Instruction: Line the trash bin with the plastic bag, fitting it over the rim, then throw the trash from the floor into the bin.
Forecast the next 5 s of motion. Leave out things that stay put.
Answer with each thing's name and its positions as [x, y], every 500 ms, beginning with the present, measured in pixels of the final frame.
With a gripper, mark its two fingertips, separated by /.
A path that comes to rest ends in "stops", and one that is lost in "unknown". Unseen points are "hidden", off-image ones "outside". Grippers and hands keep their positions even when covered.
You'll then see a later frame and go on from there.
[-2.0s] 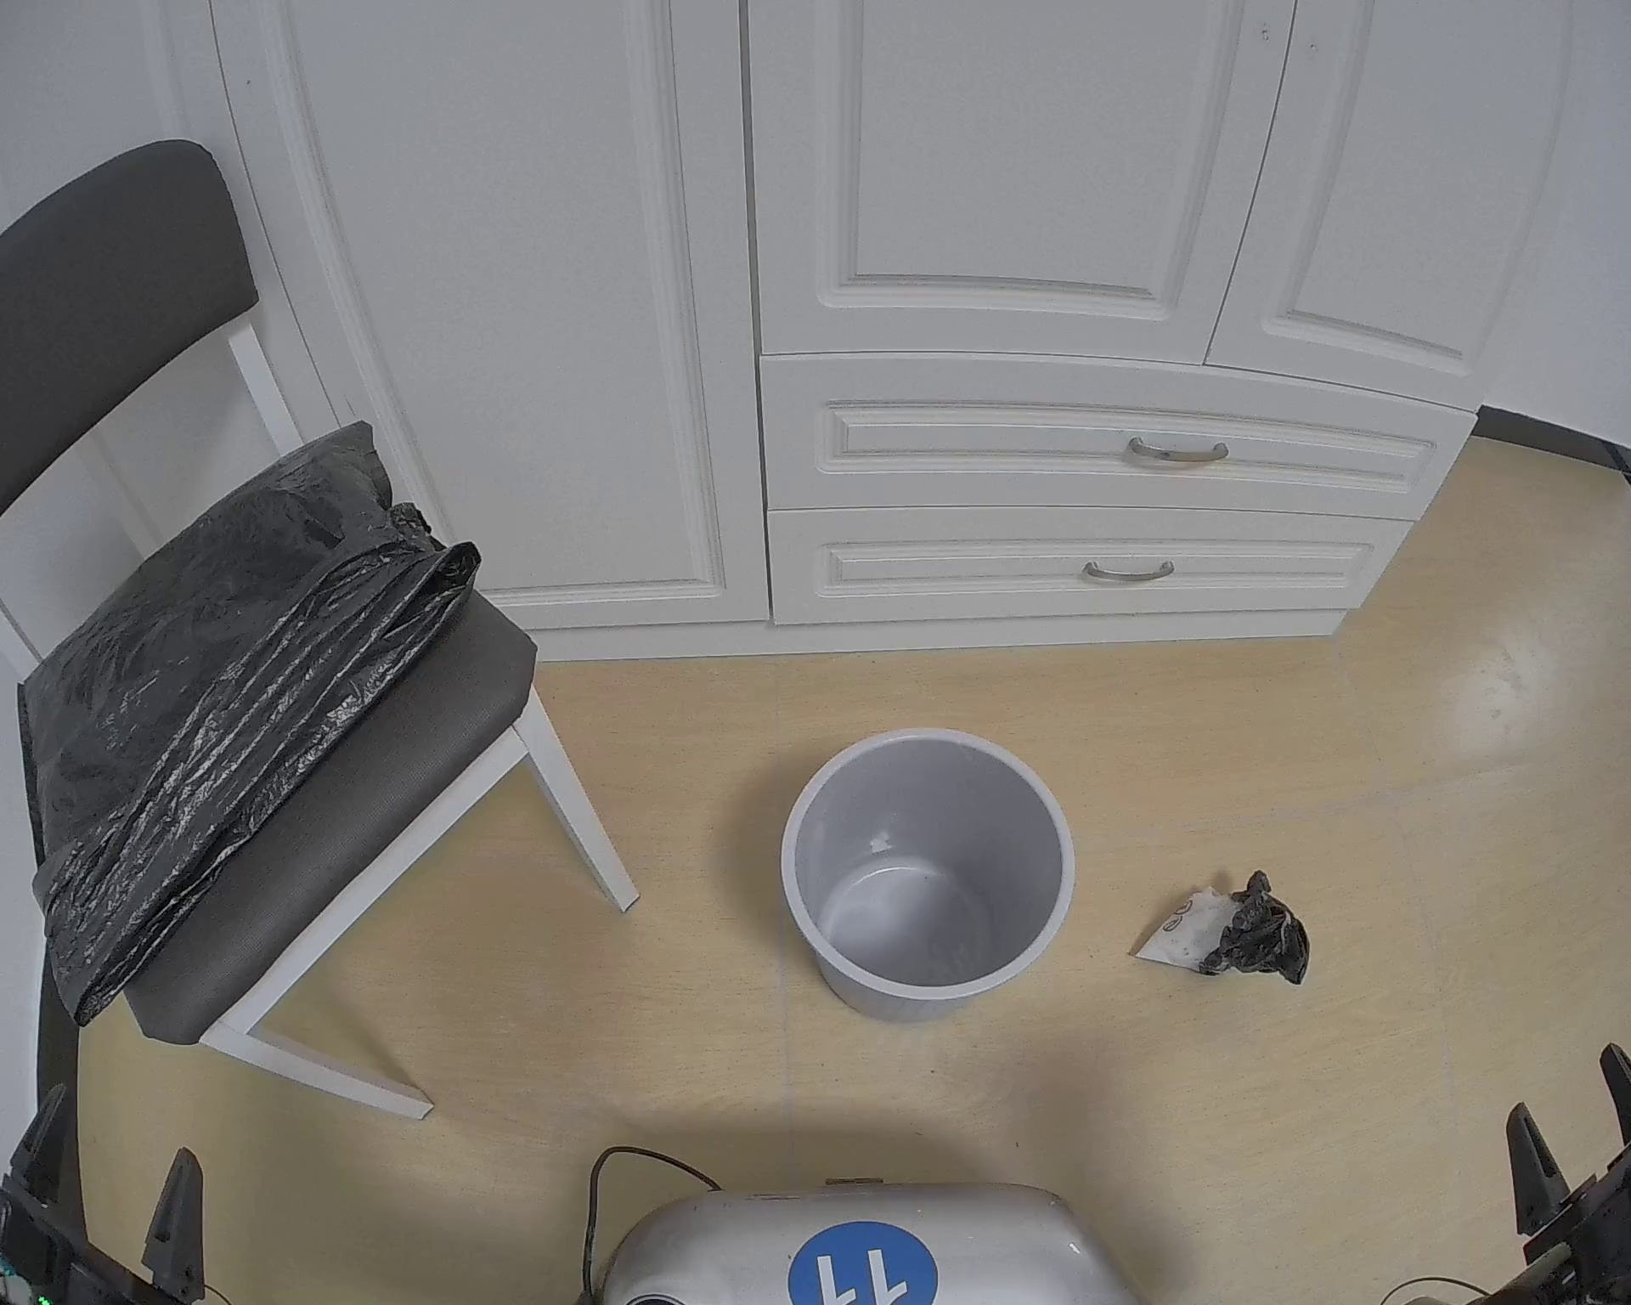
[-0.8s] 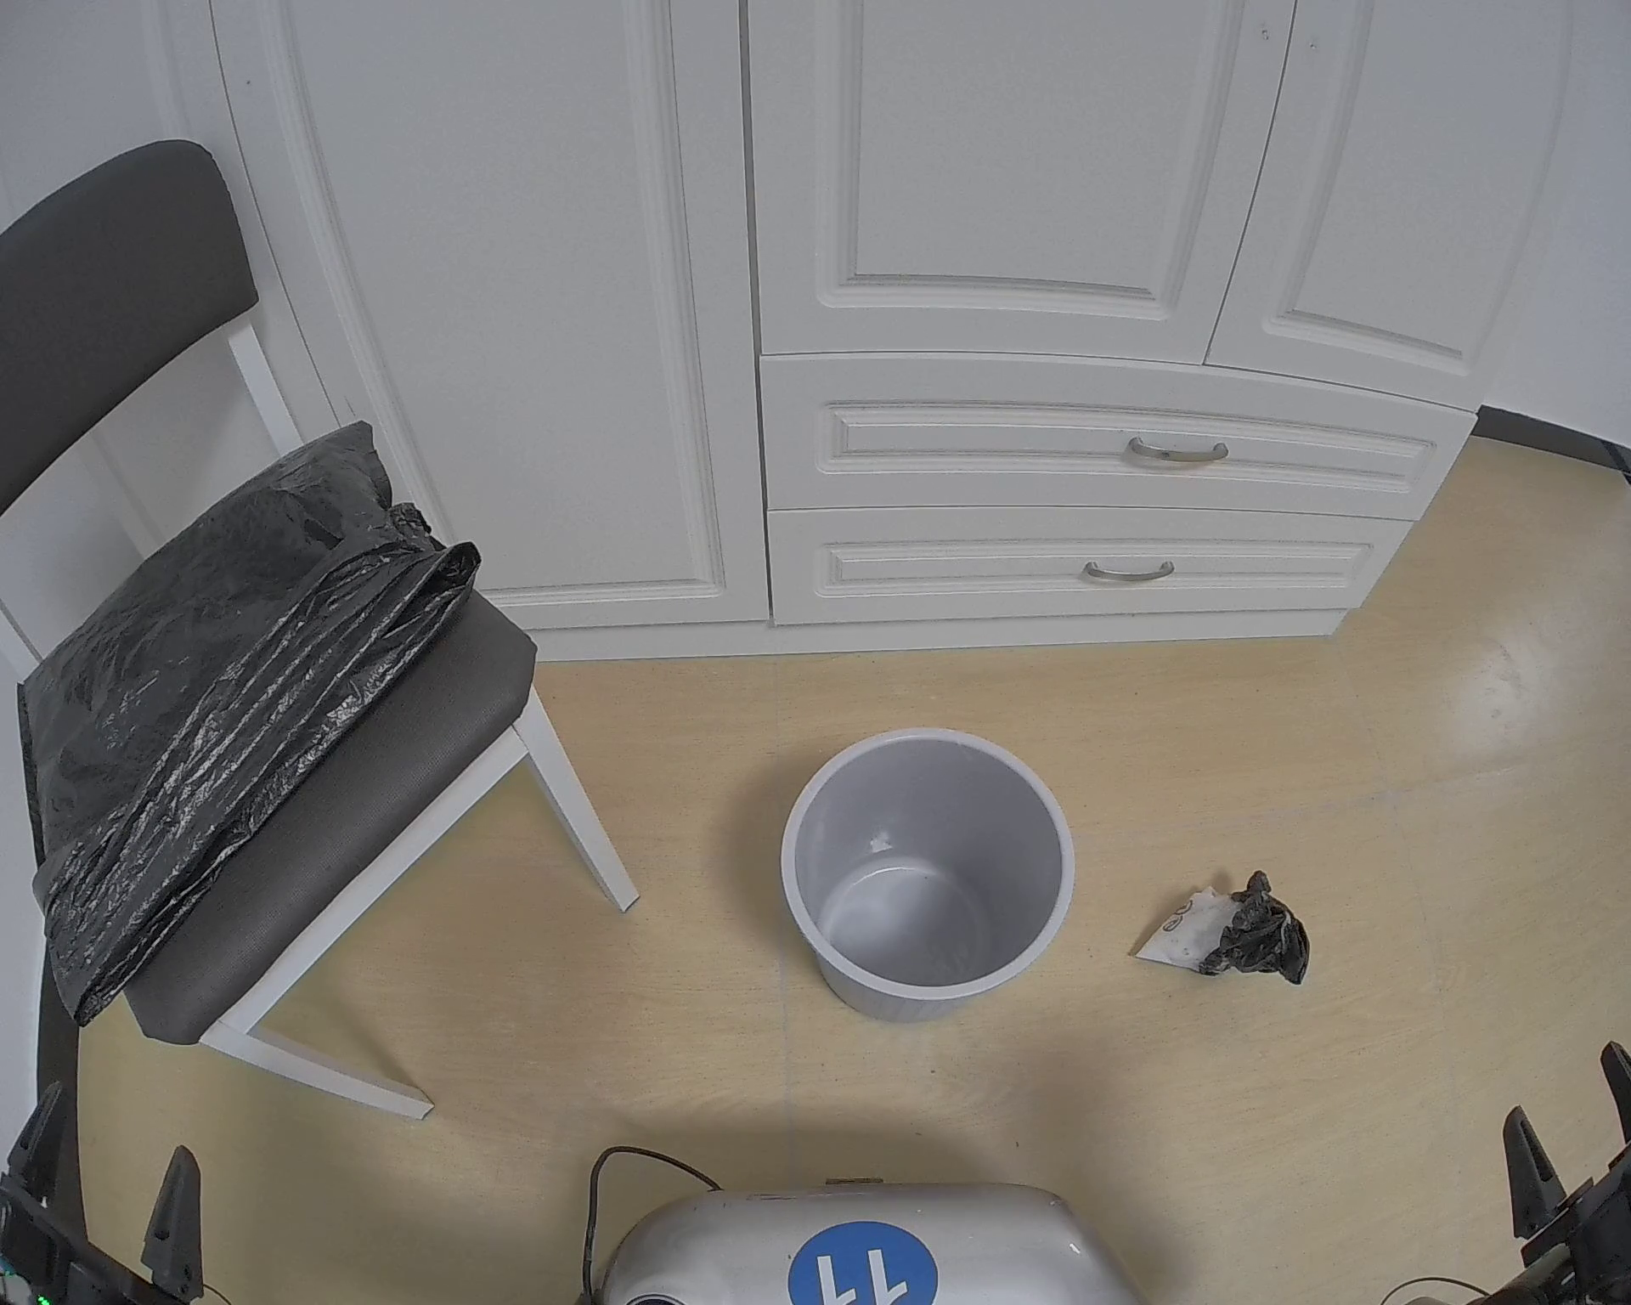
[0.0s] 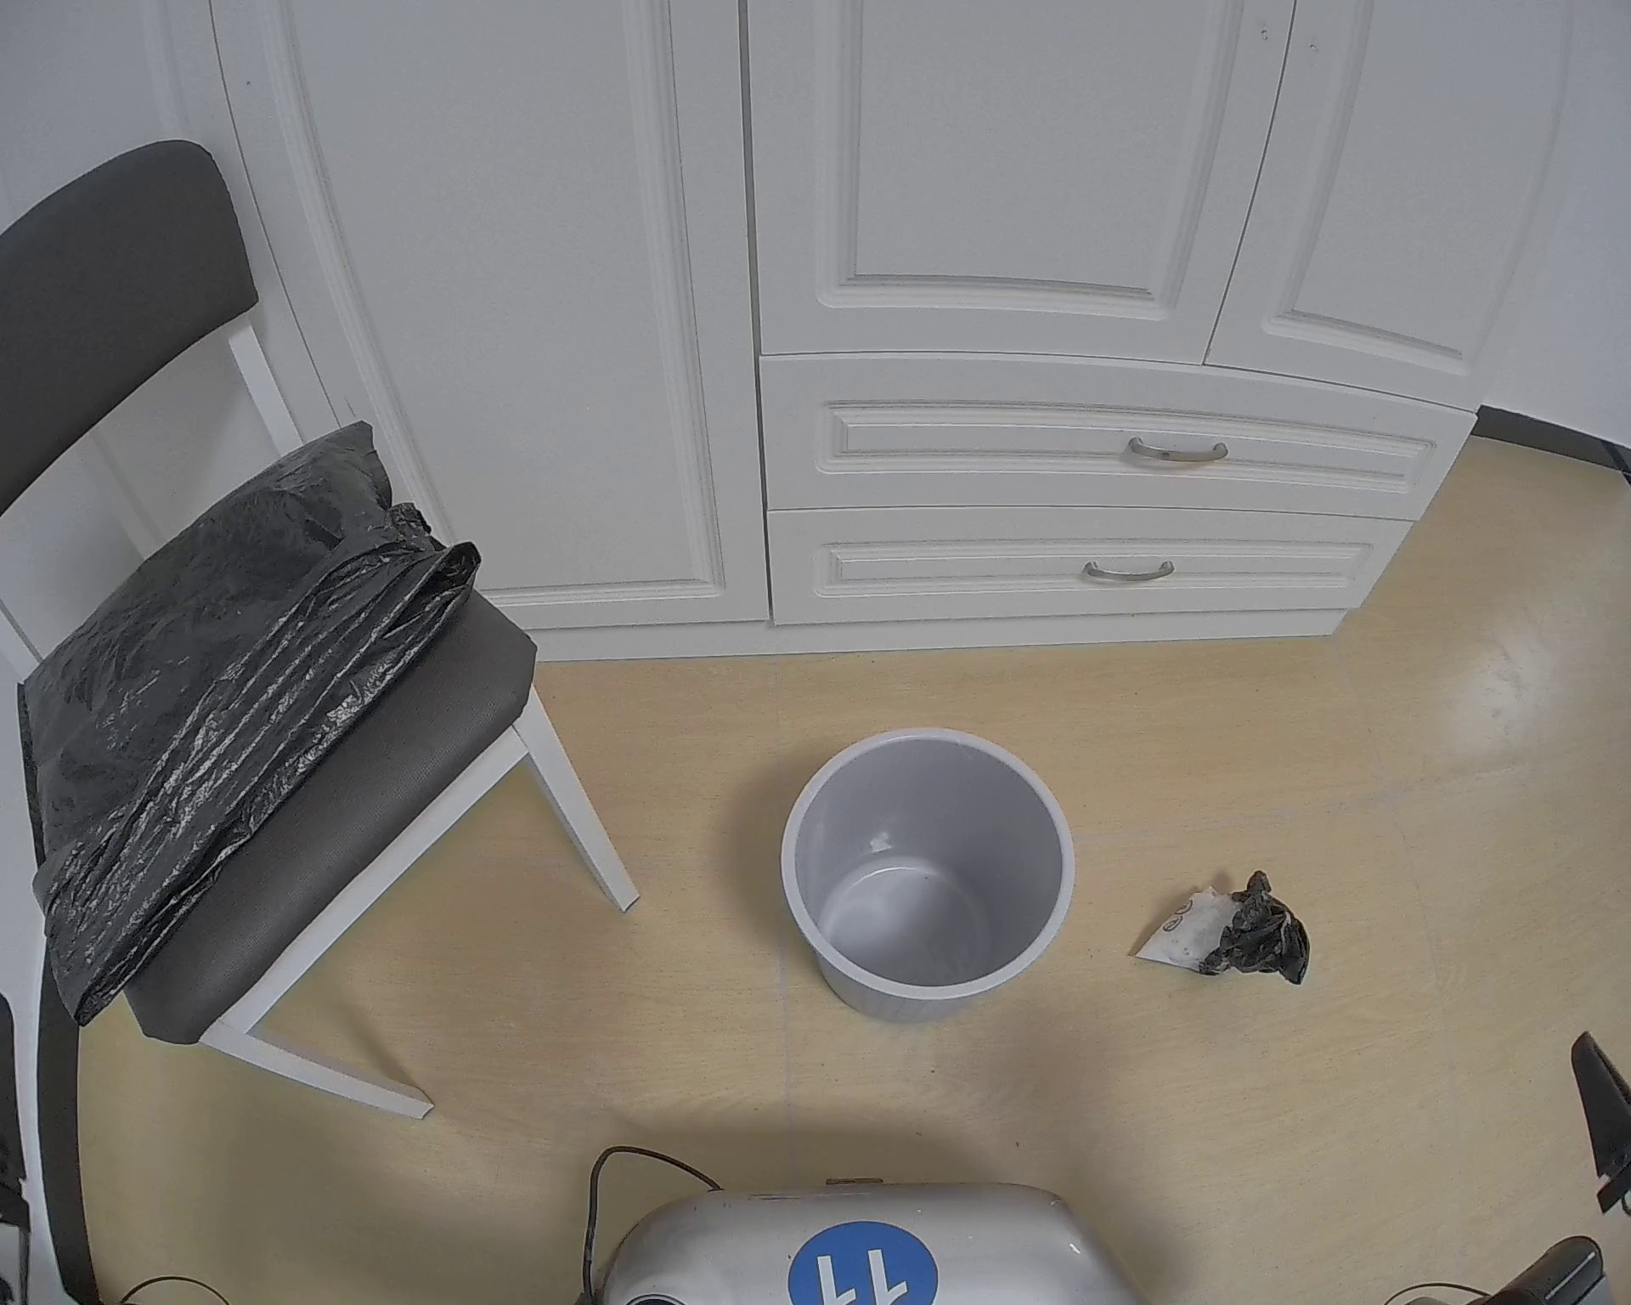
robot's left gripper: outside/[4, 1002] outside/[4, 919] outside/[6, 696] outside/[91, 949] [11, 935]/[126, 1013] [2, 925]/[113, 995] outside/[101, 980] outside/[88, 973] outside/[48, 910] outside/[4, 814] outside/[44, 888]
robot's right gripper: [1580, 1041]/outside [1548, 754]/[1624, 758] [1494, 755]/[1581, 759] [1478, 794]/[1570, 786] [1443, 855]/[1540, 835] stops

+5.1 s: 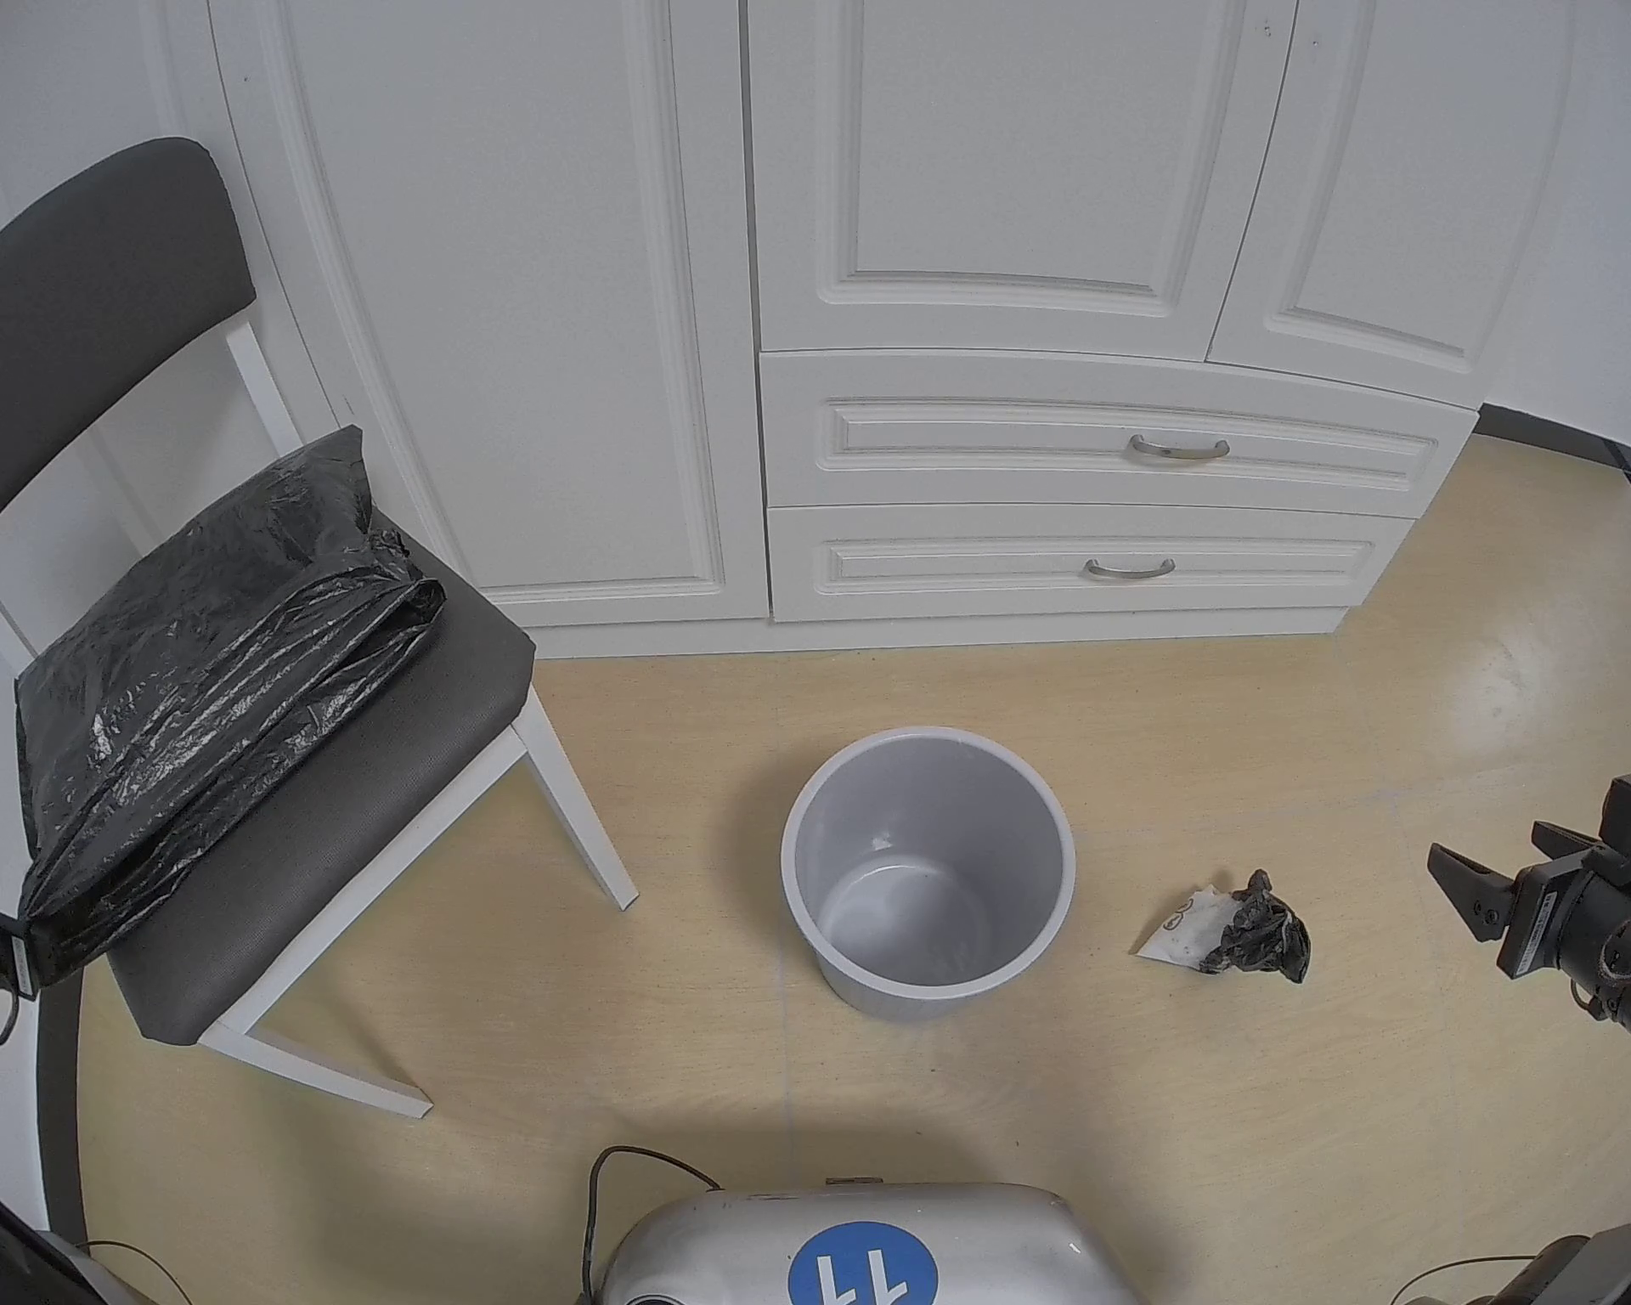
black plastic bag: [209, 691] [205, 697] [206, 691] [212, 688] [280, 647] [374, 628] [531, 684] [593, 710] [603, 714] stops
robot's left gripper: outside/[52, 907] outside/[68, 947] outside/[36, 929] outside/[0, 885] [77, 784]/[83, 786] [196, 698]/[202, 701] [334, 567]/[342, 567] [354, 347]/[362, 339] [455, 375]/[465, 368] [469, 358]/[479, 350] [479, 356]/[490, 349]
robot's right gripper: [1436, 853]/[1534, 831] [1438, 851]/[1536, 829] [1439, 851]/[1536, 829] [1447, 809]/[1543, 793] [1360, 721]/[1461, 703] [1296, 765]/[1409, 714] [1304, 720]/[1412, 674] [1087, 754]/[1209, 730] [988, 885]/[1123, 811] [876, 988]/[1026, 922] [844, 1083]/[992, 1004]

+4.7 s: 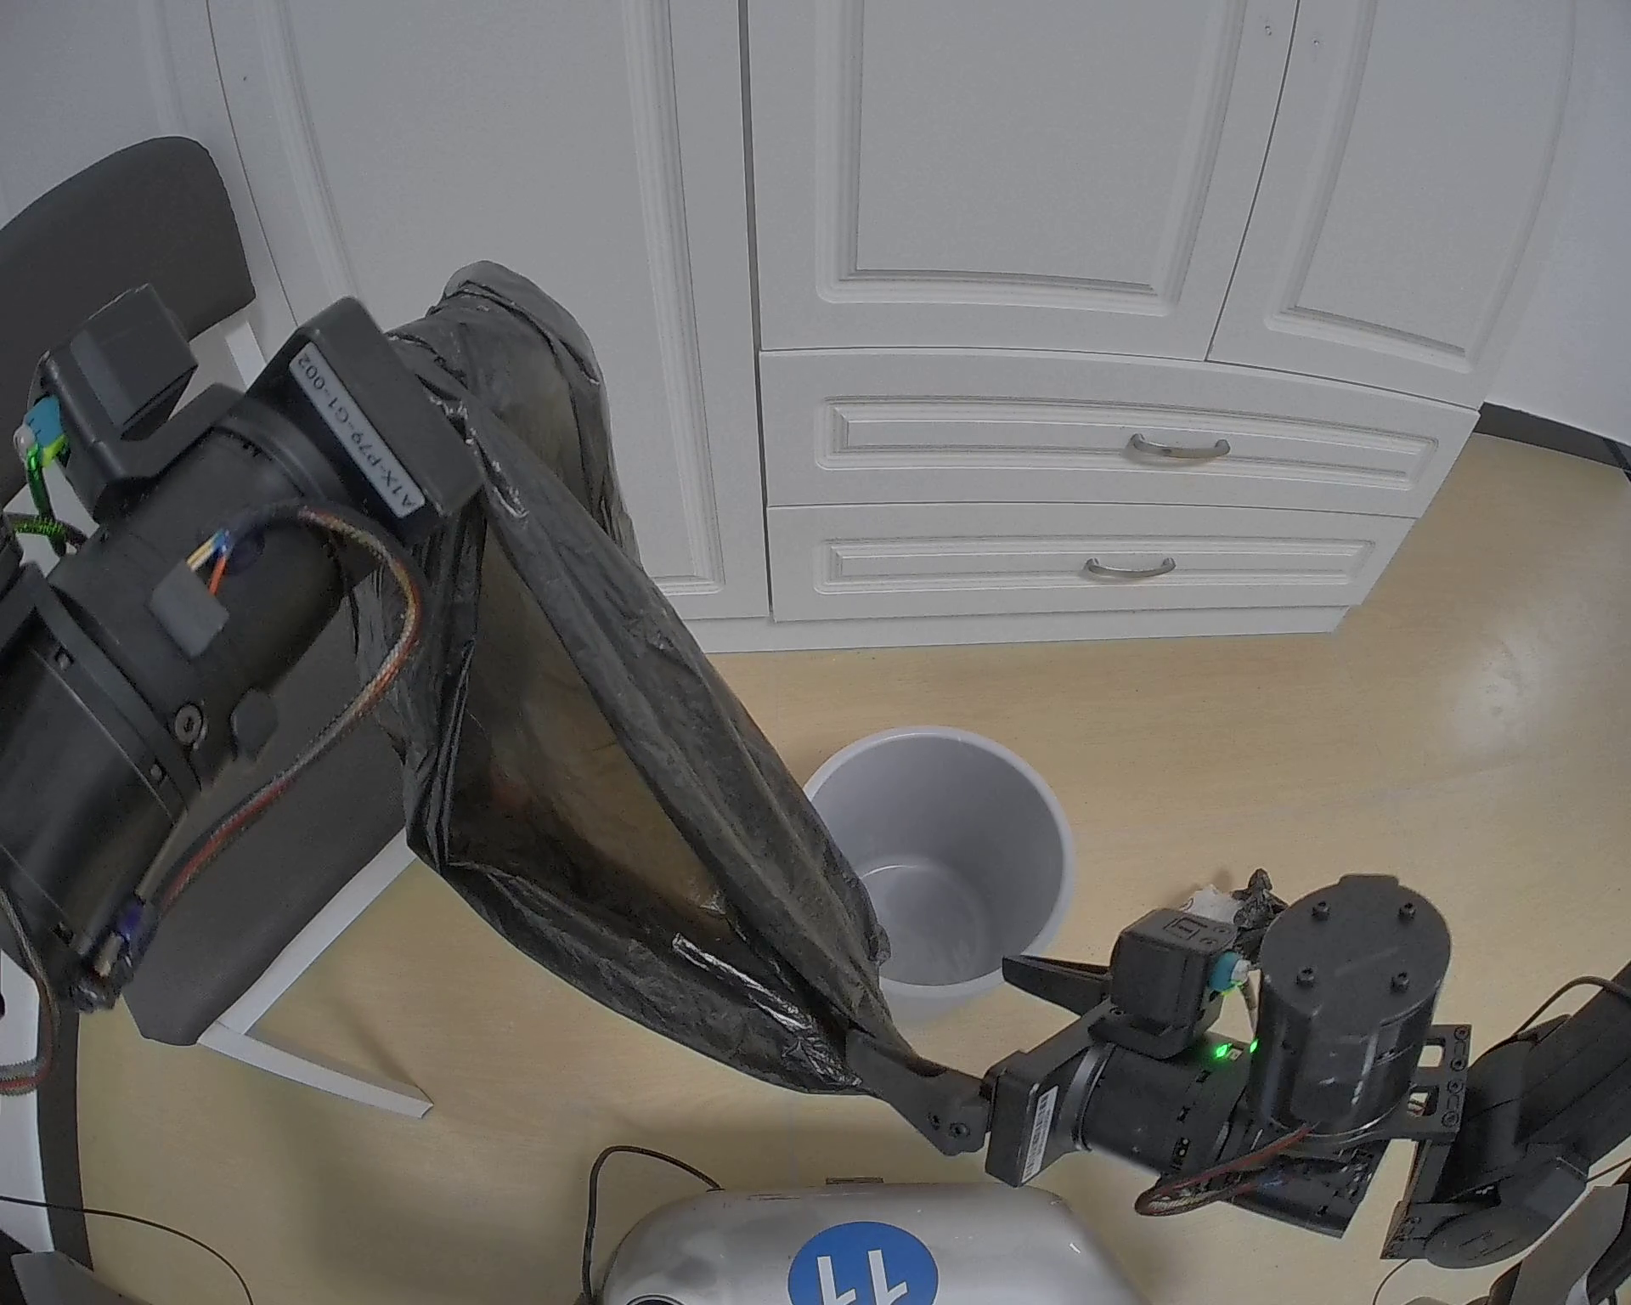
black plastic bag: [594, 709] [615, 705] [608, 642] [587, 578] [592, 555] [601, 544] [610, 549] [621, 552] [629, 562] [658, 572] [752, 582]
robot's left gripper: [471, 353]/[481, 345] [486, 360]/[496, 353] [435, 296]/[445, 287] [399, 245]/[408, 236] [397, 221]/[407, 211] [429, 223]/[439, 213] [434, 218]/[445, 208] [433, 211]/[443, 201] [436, 215]/[446, 205] [451, 225]/[461, 215] [548, 315]/[560, 307]
robot's right gripper: [856, 1041]/[1005, 968] [836, 1049]/[987, 980] [908, 800]/[1070, 801] [905, 773]/[1044, 810] [910, 711]/[1026, 790] [884, 736]/[1003, 809] [880, 753]/[1001, 820] [866, 735]/[985, 795] [867, 746]/[986, 803] [931, 758]/[937, 761] [1017, 674]/[1023, 677]

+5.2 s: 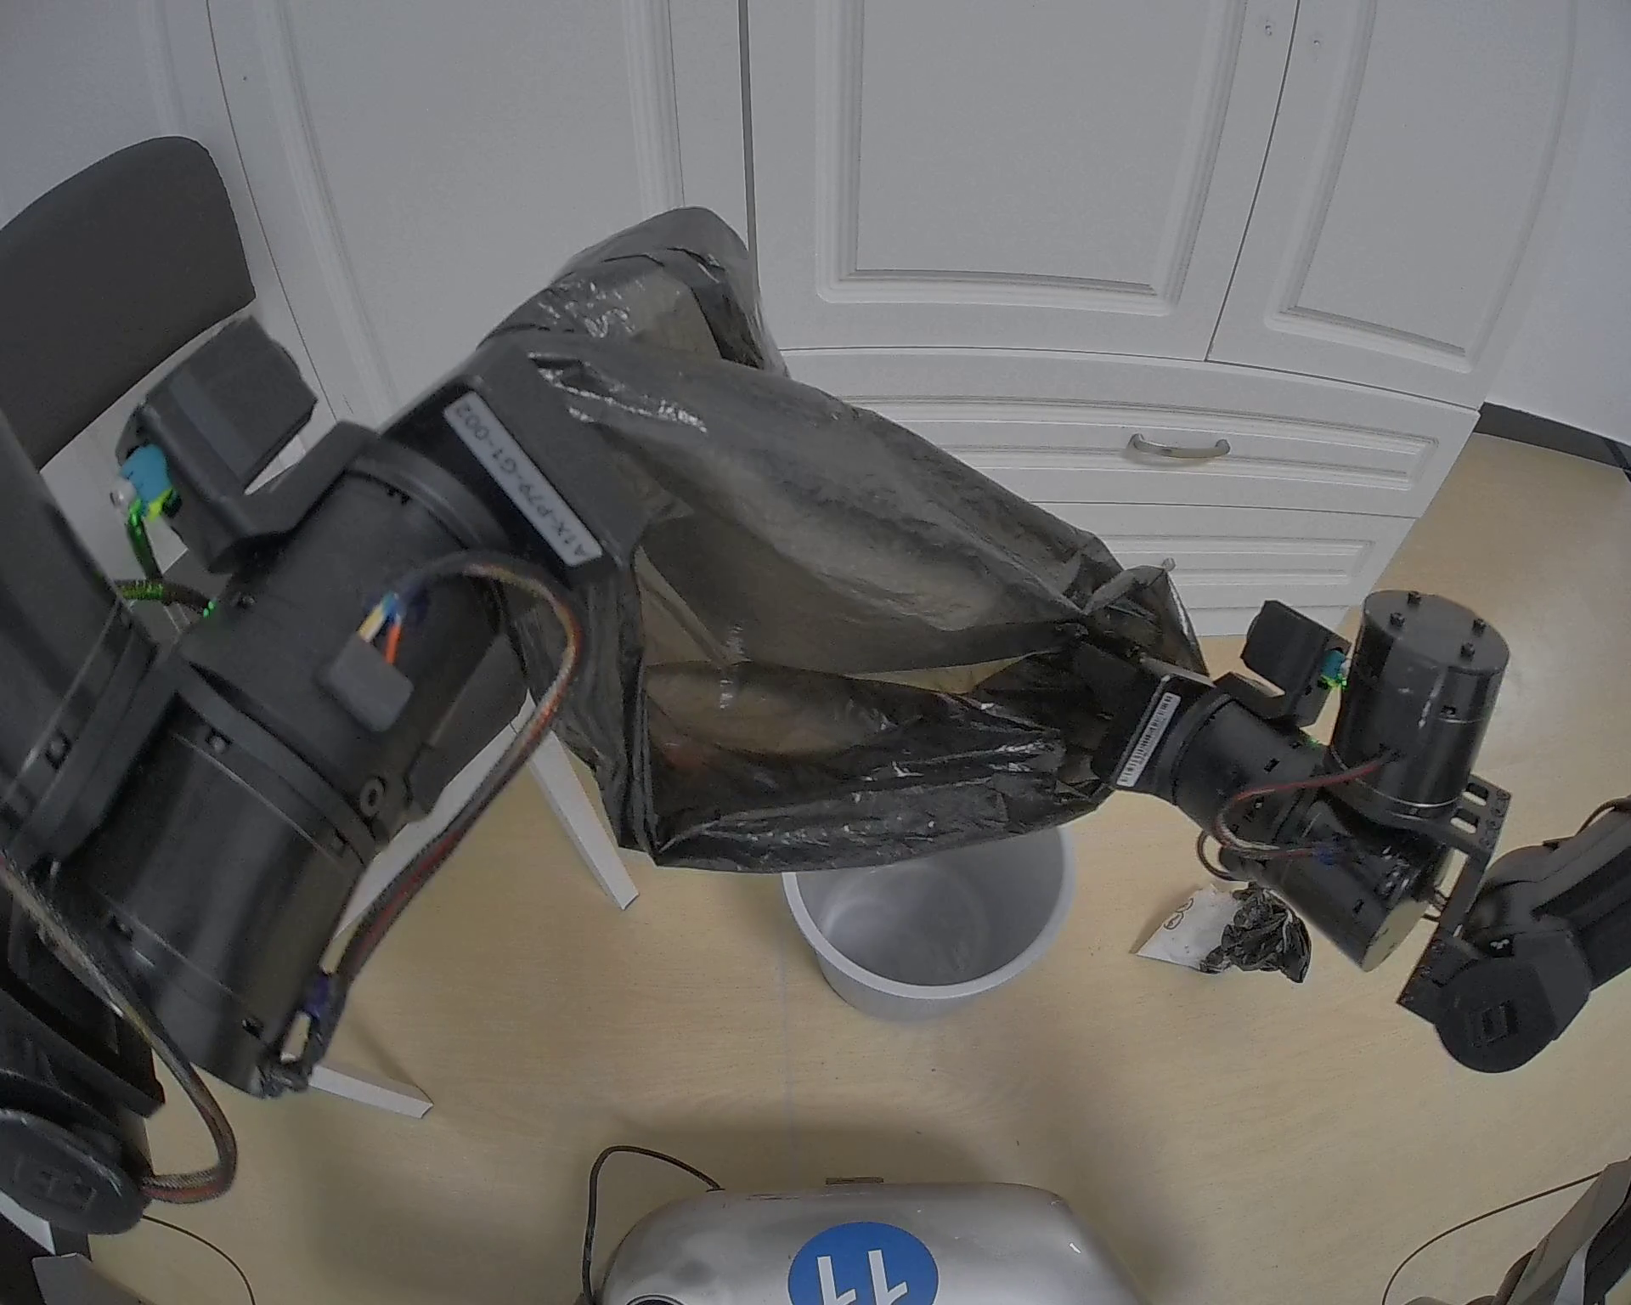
black plastic bag: [803, 586] [928, 676] [1004, 710] [1016, 735] [982, 850] [983, 860] [978, 880] [974, 900] [994, 788] [974, 846] [971, 851]
robot's left gripper: [580, 365]/[591, 359] [702, 575]/[714, 572] [825, 632]/[836, 630] [861, 736]/[871, 735] [843, 875]/[851, 875] [905, 852]/[913, 853] [934, 928]/[942, 930] [921, 888]/[930, 890] [907, 745]/[916, 746] [890, 826]/[898, 826] [835, 883]/[950, 900]
robot's right gripper: [1083, 656]/[1090, 658] [1184, 650]/[1190, 650] [1244, 637]/[1250, 636] [1216, 628]/[1222, 627] [1182, 798]/[1188, 795] [1123, 790]/[1129, 787] [1028, 766]/[1035, 764] [1023, 792]/[1029, 792] [1053, 704]/[1060, 705] [1002, 796]/[1009, 796] [990, 808]/[997, 808]

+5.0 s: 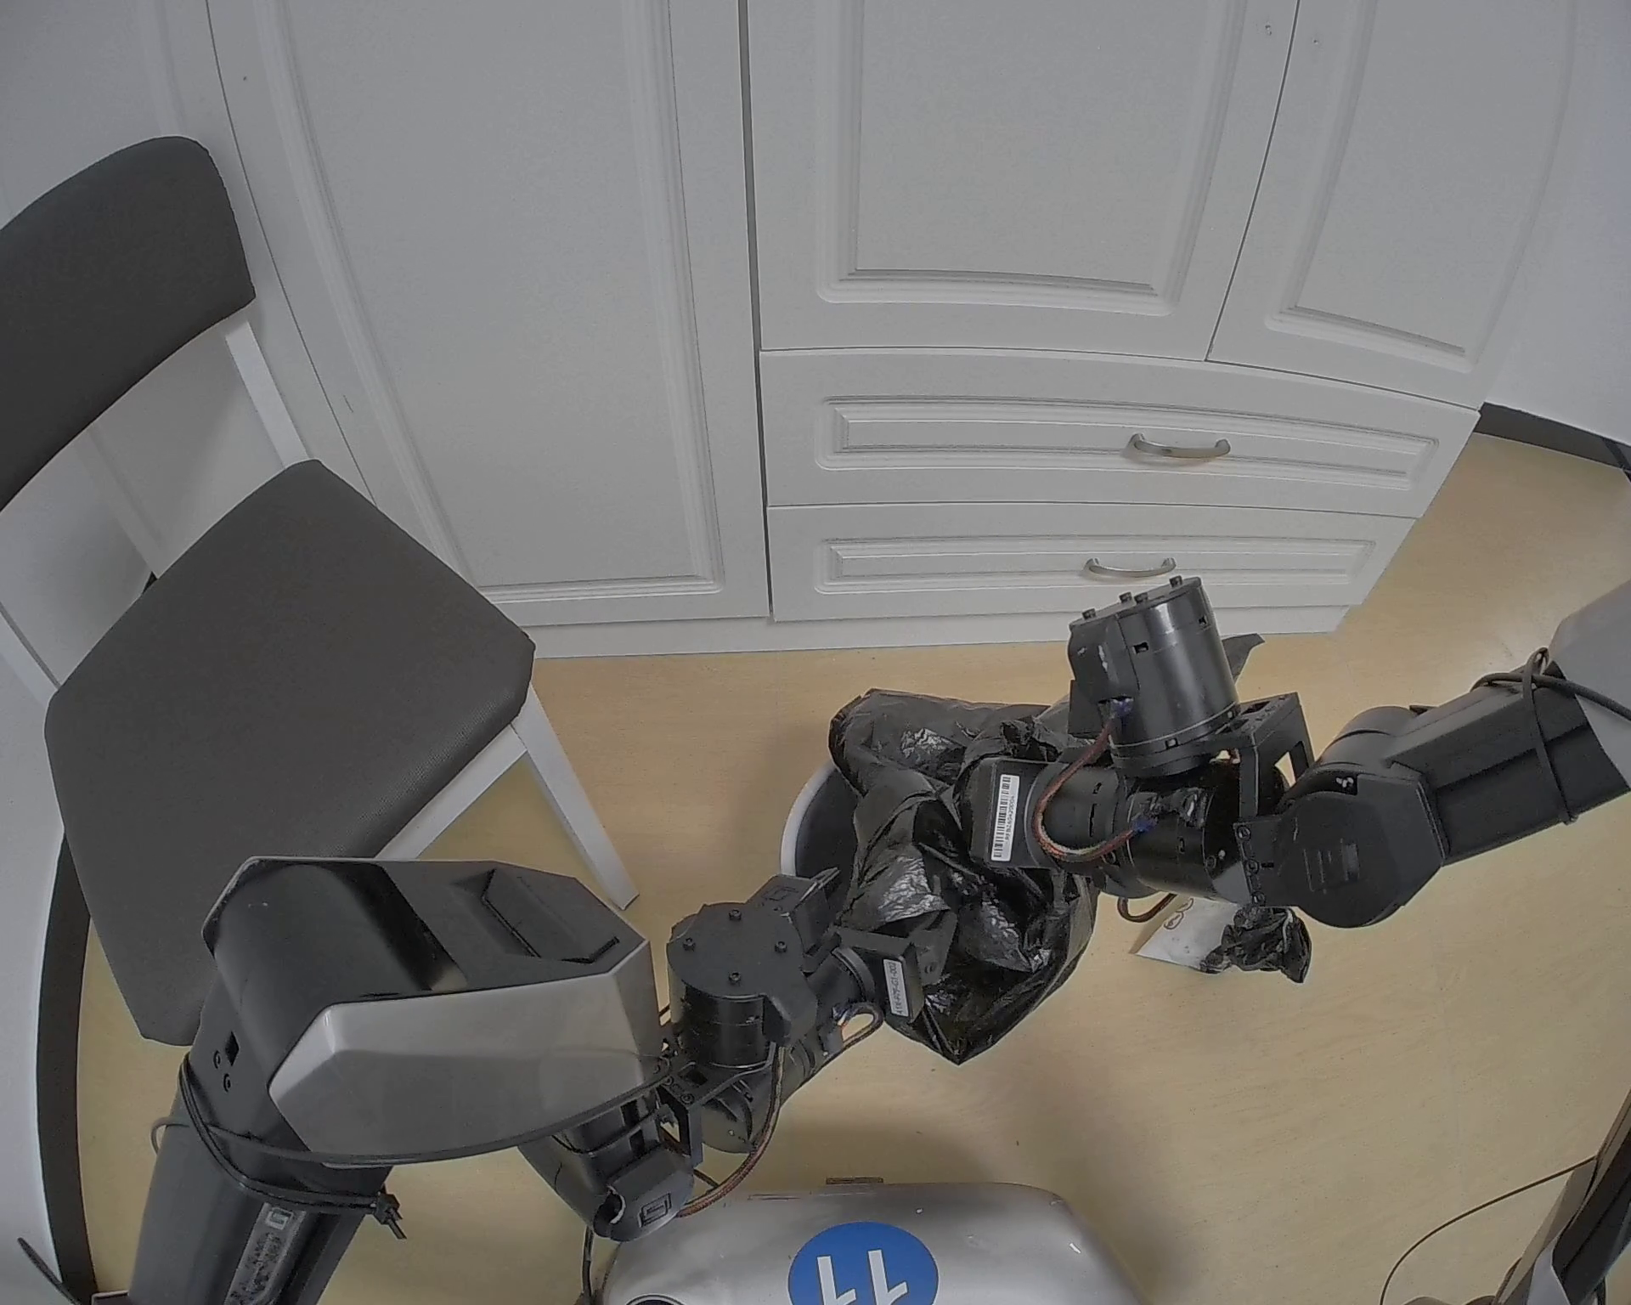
black plastic bag: [971, 851] [968, 851] [968, 851] [966, 844] [956, 836] [963, 831] [953, 813] [931, 804] [909, 794] [898, 819] [895, 867]
robot's left gripper: [835, 883]/[950, 900] [857, 899]/[991, 914] [899, 920]/[1037, 941] [920, 918]/[1056, 936] [926, 905]/[1058, 915] [979, 913]/[986, 913] [950, 890]/[958, 891] [917, 840]/[925, 841] [855, 865]/[861, 867] [819, 910]/[825, 911] [830, 936]/[836, 937]
robot's right gripper: [990, 808]/[997, 808] [988, 801]/[995, 802] [978, 798]/[985, 799] [937, 829]/[944, 830] [924, 831]/[931, 832] [907, 813]/[971, 824] [974, 768]/[1117, 772] [1094, 730]/[1231, 718] [1184, 690]/[1191, 689] [1211, 597]/[1218, 598] [1167, 653]/[1173, 653]

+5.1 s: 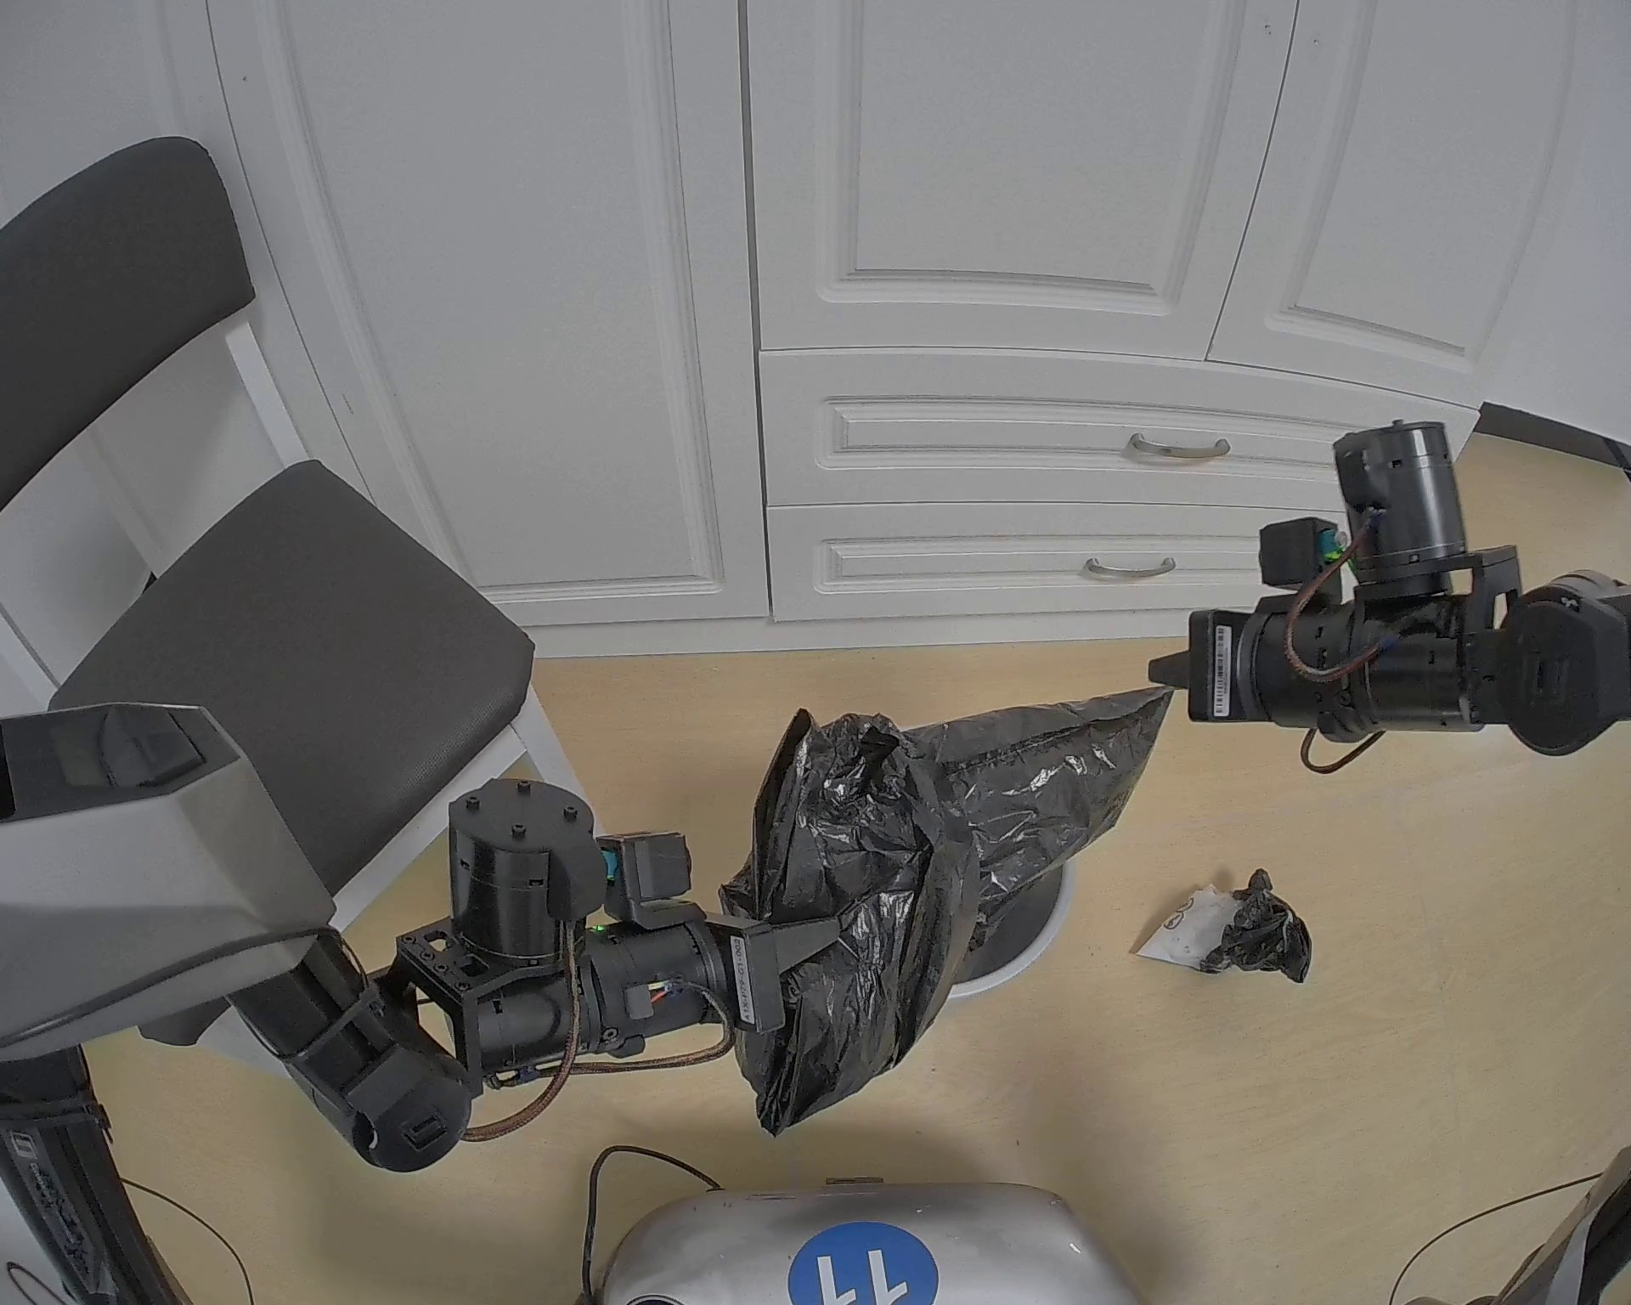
black plastic bag: [894, 877] [871, 890] [851, 897] [851, 912] [865, 912] [868, 908] [875, 891] [921, 854] [937, 856] [953, 858] [966, 859]
robot's left gripper: [826, 933]/[833, 934] [808, 948]/[814, 948] [803, 926]/[809, 926] [825, 944]/[832, 945] [843, 958]/[850, 958] [856, 950]/[863, 951] [877, 876]/[884, 878] [943, 861]/[952, 864] [857, 838]/[998, 885] [790, 860]/[937, 899] [818, 853]/[951, 911]
robot's right gripper: [1151, 673]/[1157, 674] [1064, 789]/[1070, 788] [985, 871]/[991, 871] [931, 901]/[936, 902] [982, 865]/[987, 867] [1119, 773]/[1123, 775] [1177, 795]/[1181, 795] [1289, 756]/[1293, 755] [1243, 771]/[1248, 770] [1120, 822]/[1126, 821] [1118, 842]/[1123, 841]

